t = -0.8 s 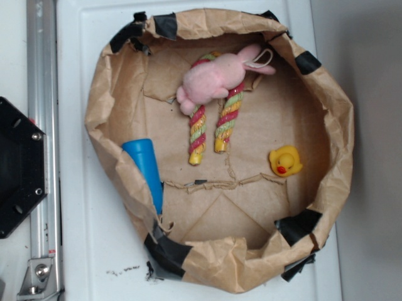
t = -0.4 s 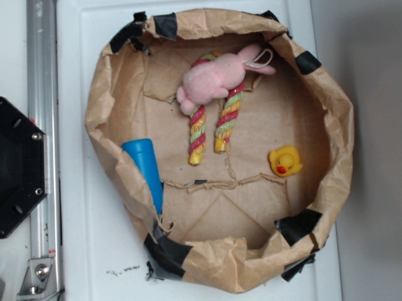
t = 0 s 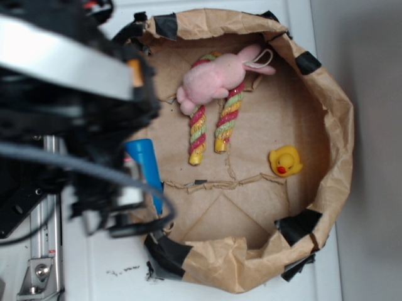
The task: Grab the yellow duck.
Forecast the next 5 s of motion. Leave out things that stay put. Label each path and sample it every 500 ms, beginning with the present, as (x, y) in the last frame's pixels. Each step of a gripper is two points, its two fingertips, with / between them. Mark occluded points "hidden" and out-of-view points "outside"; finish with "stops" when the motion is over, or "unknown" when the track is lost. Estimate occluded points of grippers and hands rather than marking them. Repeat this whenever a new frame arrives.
yellow rubber duck: (286, 161) (286, 161) (286, 161) (286, 161) hidden hidden hidden hidden (269, 163) (269, 165) (231, 154)
black robot gripper: (104, 66)/(97, 154) (223, 61)/(221, 138) (256, 83)/(254, 152) (284, 102)/(282, 163) (270, 122)/(265, 182) (252, 148)/(245, 207) (241, 151)/(234, 211) (245, 123)/(242, 184) (269, 120)/(269, 176) (271, 144)/(270, 176) (237, 137)/(235, 168)

